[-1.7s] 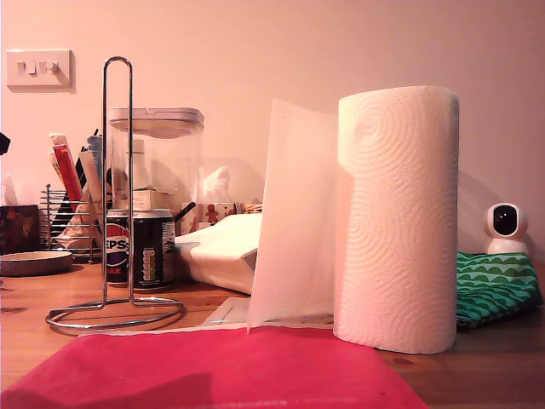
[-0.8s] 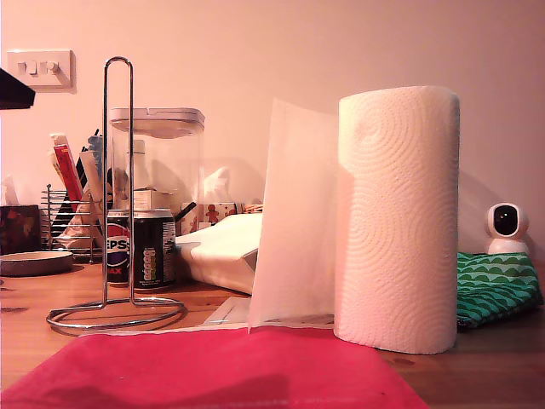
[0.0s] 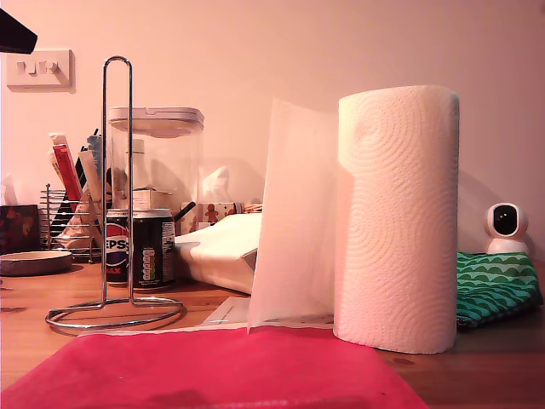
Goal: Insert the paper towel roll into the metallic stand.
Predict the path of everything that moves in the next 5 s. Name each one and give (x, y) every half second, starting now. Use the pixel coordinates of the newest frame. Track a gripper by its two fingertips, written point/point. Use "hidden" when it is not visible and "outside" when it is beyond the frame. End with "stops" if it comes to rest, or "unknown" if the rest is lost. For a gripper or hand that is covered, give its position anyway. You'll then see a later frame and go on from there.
left gripper: (32, 49)/(36, 39) (32, 49)/(36, 39) (32, 49)/(36, 39) (32, 49)/(36, 39) (32, 49)/(36, 39) (32, 49)/(36, 39) (32, 49)/(36, 39) (32, 49)/(36, 39) (42, 59)/(45, 51) (56, 96)/(60, 90) (74, 152)/(77, 146)
right gripper: outside outside (429, 86)/(467, 95) (423, 100)/(461, 108) (416, 95)/(459, 105) (411, 81)/(460, 92) (412, 87)/(460, 97) (419, 117)/(456, 124) (425, 117)/(439, 119) (419, 115)/(432, 117) (420, 115)/(433, 117)

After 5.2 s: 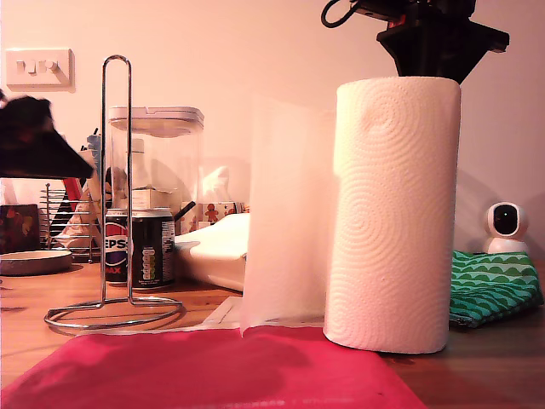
white paper towel roll: (393, 215) (393, 215) (388, 210) (384, 206) (372, 185) (330, 93) (296, 20) (254, 0) (245, 0) (230, 0) (228, 0)
chrome wire stand: (116, 204) (116, 204) (117, 204) (118, 204) (122, 204) (141, 204) (156, 204) (175, 204) (185, 204) stops
flat red pouch: (217, 373) (217, 373) (217, 373) (217, 373) (222, 373) (246, 374) (266, 374) (278, 377) (290, 379) stops
translucent plastic bag: (271, 314) (271, 314) (271, 314) (271, 314) (271, 315) (274, 315) (276, 315) (291, 318) (298, 320) stops
left gripper: (89, 176)/(93, 170) (104, 195)/(108, 193) (106, 230)/(110, 226) (108, 265)/(111, 260) (113, 293)/(116, 288) (133, 296)/(136, 291) (148, 299)/(152, 293) (168, 302)/(171, 297) (177, 304)/(181, 298) stops
right gripper: (421, 115)/(433, 117) (421, 115)/(433, 117) (418, 111)/(431, 113) (416, 107)/(429, 109) (414, 103)/(427, 106) outside outside outside outside outside outside

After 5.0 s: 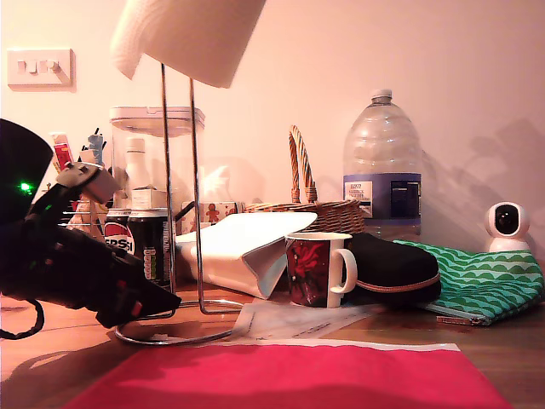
white paper towel roll: (228, 0) (237, 0) (236, 0) (235, 0) (233, 0) (223, 0) (215, 0) (213, 0) (211, 0) (221, 0) (206, 0)
chrome wire stand: (181, 204) (188, 203) (182, 202) (177, 201) (179, 202) (178, 206) (167, 208) (159, 210) (159, 210) (179, 211) (187, 204)
flat red pouch: (291, 379) (300, 377) (303, 377) (305, 377) (308, 378) (313, 379) (312, 379) (311, 379) (311, 379) (339, 385) (341, 384)
red patterned mug: (319, 269) (319, 269) (319, 269) (320, 269) (325, 270) (330, 271) (330, 271) (330, 271) (330, 271) (330, 271) (338, 271)
black zippered case: (389, 270) (389, 270) (389, 270) (390, 270) (393, 271) (396, 271) (396, 271) (396, 271) (396, 271) (396, 271) (404, 272)
translucent plastic bag: (298, 320) (298, 320) (298, 320) (299, 320) (307, 321) (316, 323) (318, 323) (318, 323) (318, 323) (318, 325) (332, 325)
left gripper: (177, 305)/(181, 299) (181, 308)/(184, 302) (170, 308)/(174, 302) (163, 307)/(167, 301) (169, 312)/(174, 305) (177, 321)/(181, 314) (162, 326)/(167, 318) (150, 328)/(154, 320) (149, 329)/(153, 322) (169, 335)/(174, 327) (189, 335)/(193, 327)

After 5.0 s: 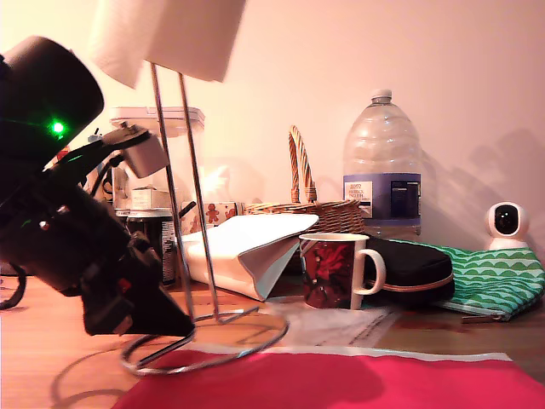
white paper towel roll: (206, 0) (186, 0) (208, 0) (225, 4) (226, 13) (233, 37) (242, 49) (233, 82) (222, 118) (217, 138) (205, 182)
chrome wire stand: (187, 204) (182, 200) (192, 204) (200, 208) (201, 208) (203, 208) (207, 207) (207, 208) (206, 209) (205, 209) (201, 210)
left gripper: (189, 335)/(193, 327) (184, 336)/(189, 329) (141, 348)/(170, 340) (112, 345)/(158, 339) (109, 320)/(155, 317) (106, 275)/(148, 275) (99, 202)/(116, 204) (86, 86)/(93, 83) (73, 42)/(78, 34) (71, 32)/(75, 22) (71, 32)/(75, 22)
right gripper: outside outside outside outside outside outside outside outside (250, 27)/(263, 32) (246, 44)/(258, 49) (238, 53)/(253, 58)

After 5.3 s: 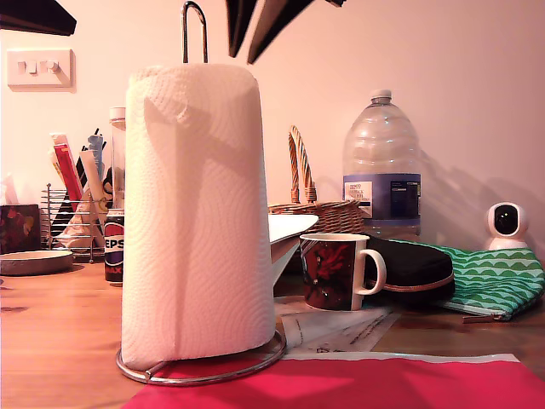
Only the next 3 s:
left gripper: (72, 32)/(75, 23) (75, 40)/(79, 31) (82, 68)/(86, 62) (70, 53)/(74, 45) (57, 22)/(61, 14) outside outside
right gripper: (232, 56)/(250, 62) outside outside outside outside outside (505, 32)/(512, 39)

